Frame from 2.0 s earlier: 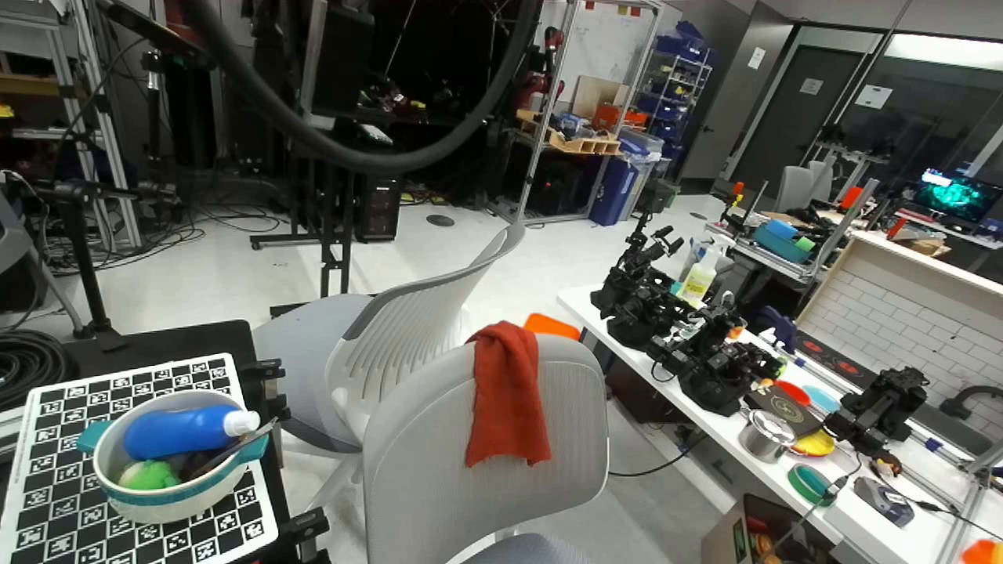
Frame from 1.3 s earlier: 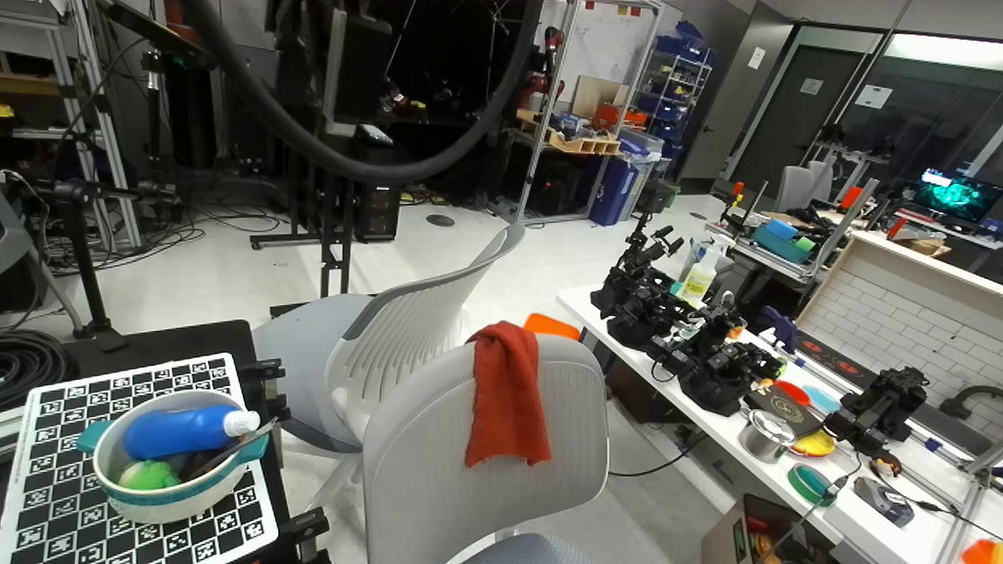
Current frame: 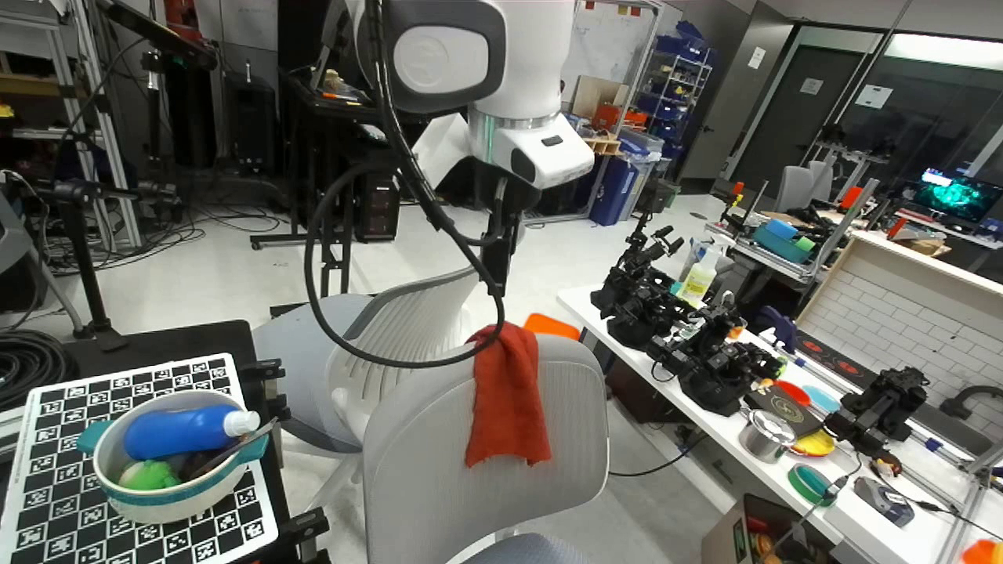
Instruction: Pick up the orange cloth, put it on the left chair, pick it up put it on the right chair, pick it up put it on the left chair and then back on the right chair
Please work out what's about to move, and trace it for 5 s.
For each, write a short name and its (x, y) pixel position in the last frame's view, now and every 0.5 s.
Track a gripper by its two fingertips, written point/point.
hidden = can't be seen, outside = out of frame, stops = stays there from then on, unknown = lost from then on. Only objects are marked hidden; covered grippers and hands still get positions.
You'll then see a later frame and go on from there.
orange cloth: (506, 392) (506, 392) (506, 392) (511, 391) (532, 378) (558, 325) (564, 237) (551, 139) (520, 161) (511, 187) (511, 202)
gripper: (497, 294)/(507, 252) (501, 333)/(518, 294) (518, 354)/(534, 316) (511, 365)/(524, 334) (525, 344)/(530, 333) (558, 306)/(559, 302) (591, 167)/(592, 164) (567, 64)/(567, 61) (527, 112)/(527, 109) (506, 165)/(506, 162) (496, 172)/(497, 169)

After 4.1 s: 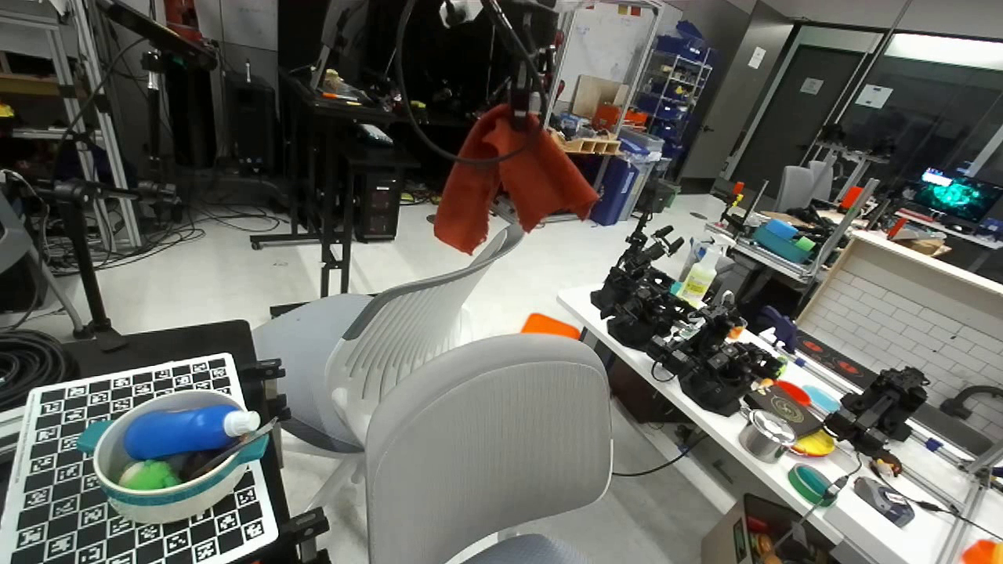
orange cloth: (511, 175) (511, 191) (511, 206) (510, 227) (500, 291) (492, 290) (489, 290) (490, 291) (503, 289) (515, 286) (582, 245)
gripper: (520, 131)/(520, 128) (501, 168)/(502, 165) (499, 174)/(500, 171) (524, 188)/(525, 185) (523, 206)/(525, 190) (510, 207)/(512, 180) (491, 231)/(494, 204) (489, 254)/(493, 228) (499, 259)/(500, 247) (514, 246)/(514, 243) (579, 204)/(579, 201)

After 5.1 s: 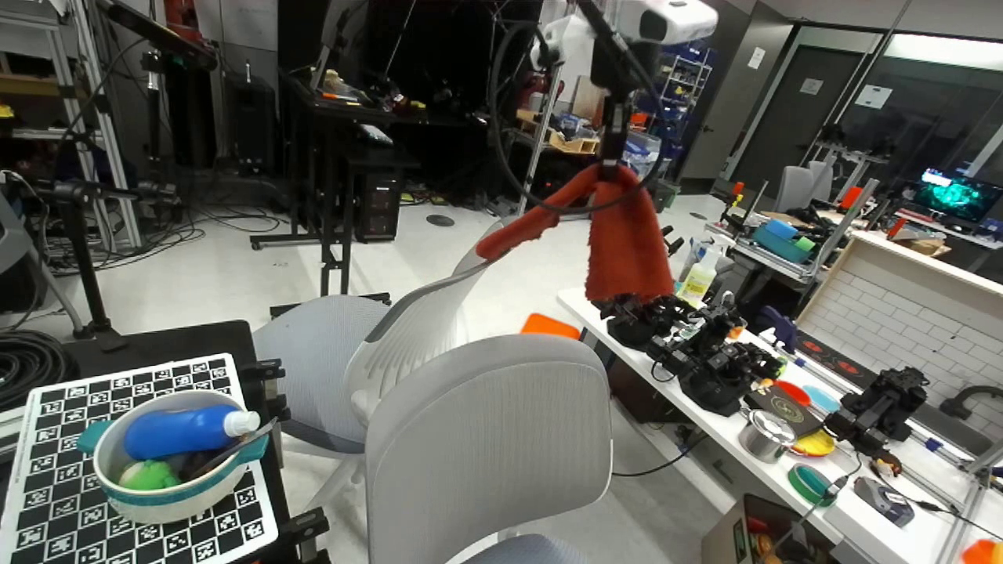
orange cloth: (603, 232) (660, 230) (601, 255) (566, 274) (549, 293) (531, 319) (519, 329) (509, 318) (520, 322) (524, 374) (523, 396)
gripper: (606, 182)/(606, 179) (670, 158)/(670, 155) (616, 200)/(616, 197) (567, 218)/(568, 216) (557, 223)/(557, 221) (529, 258)/(530, 255) (528, 273)/(529, 270) (512, 255)/(514, 253) (524, 262)/(526, 260) (528, 278)/(533, 268) (523, 286)/(536, 261)

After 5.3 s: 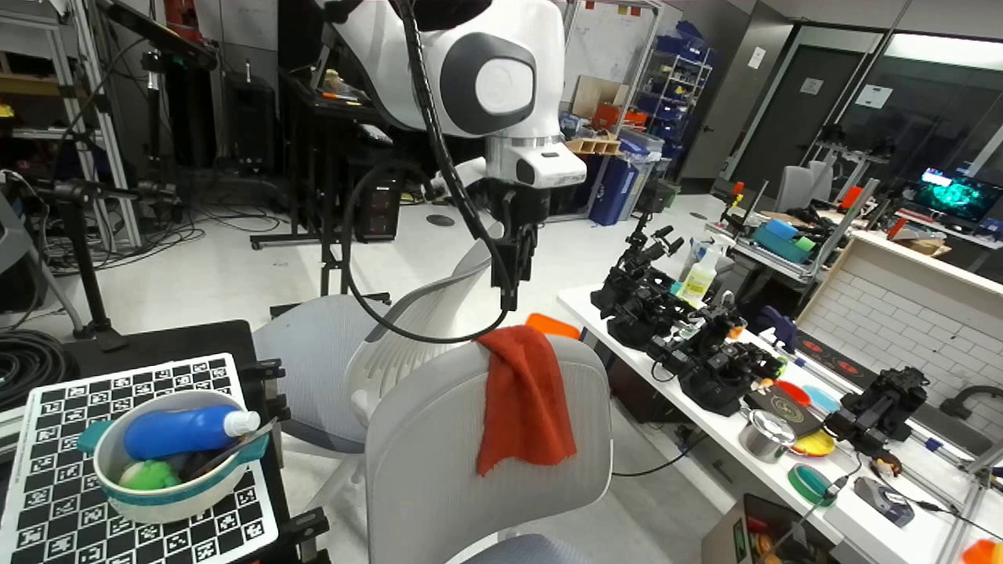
orange cloth: (523, 396) (523, 396) (530, 369) (538, 341) (545, 312) (551, 215) (551, 159) (536, 186) (522, 221) (509, 249) (497, 278)
gripper: (510, 309)/(523, 282) (502, 338)/(514, 308) (500, 358)/(509, 331) (517, 345)/(519, 334) (544, 274)/(544, 268) (562, 155)/(561, 151) (550, 100)/(549, 96) (539, 145)/(538, 140) (529, 183)/(529, 178) (534, 203)/(532, 188) (543, 202)/(540, 176)

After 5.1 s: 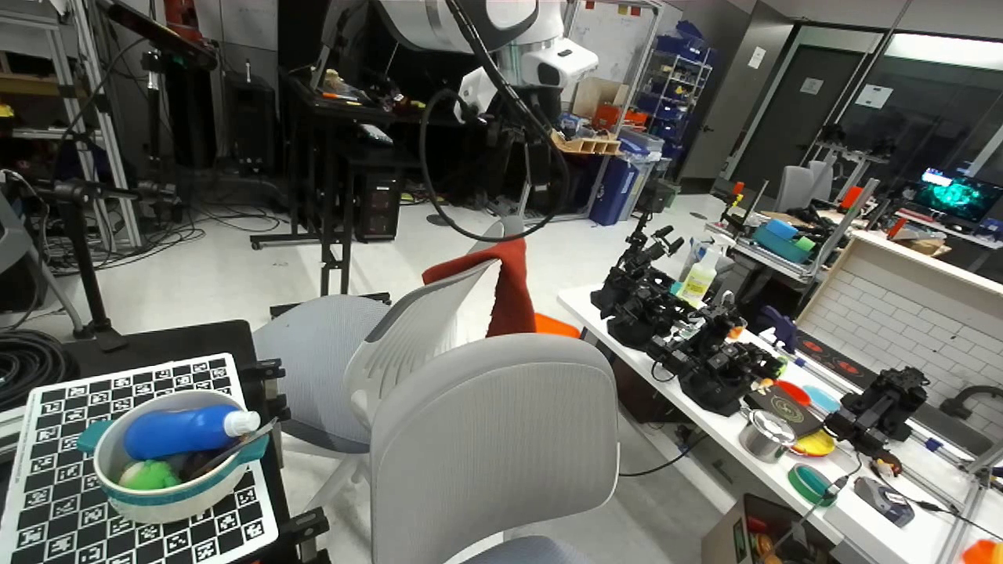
orange cloth: (495, 282) (491, 284) (486, 287) (492, 288) (505, 272) (531, 234) (572, 210) (587, 232) (578, 263) (567, 280) (552, 293)
gripper: (543, 202)/(539, 176) (525, 220)/(523, 194) (515, 252)/(513, 227) (513, 267)/(512, 246) (525, 245)/(524, 239) (553, 193)/(552, 189) (601, 152)/(600, 148) (622, 175)/(621, 171) (603, 217)/(602, 213) (597, 230)/(597, 225) (586, 224)/(586, 220)

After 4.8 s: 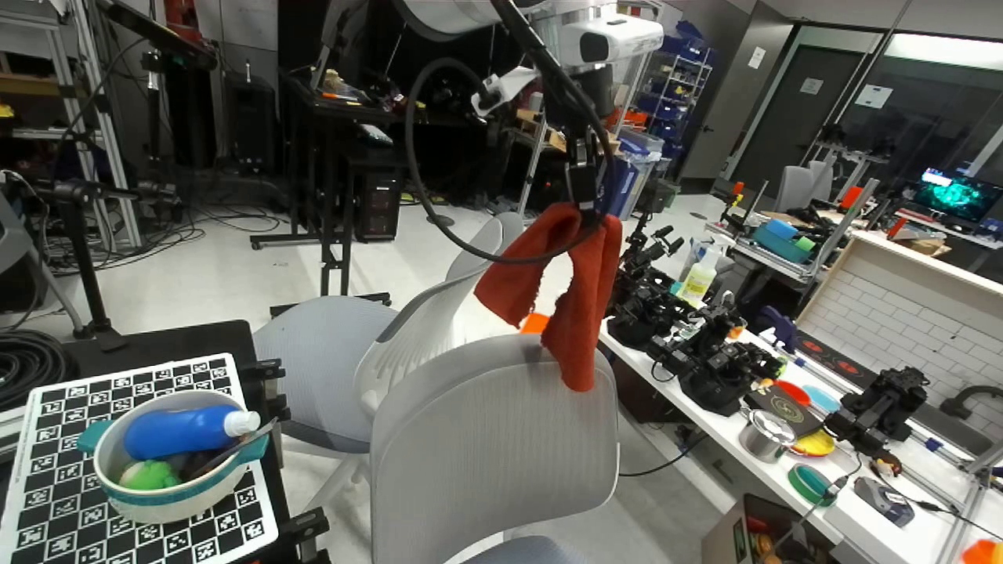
orange cloth: (561, 287) (540, 302) (518, 317) (510, 330) (512, 341) (513, 347) (511, 353) (514, 359) stops
gripper: (590, 226)/(590, 222) (572, 238)/(572, 234) (545, 262)/(546, 258) (536, 277)/(536, 273) (543, 289)/(544, 285) (544, 296)/(544, 293) (533, 299)/(534, 296) (522, 309)/(523, 306) (517, 326)/(518, 323) (526, 316)/(527, 313) (524, 315)/(525, 312)

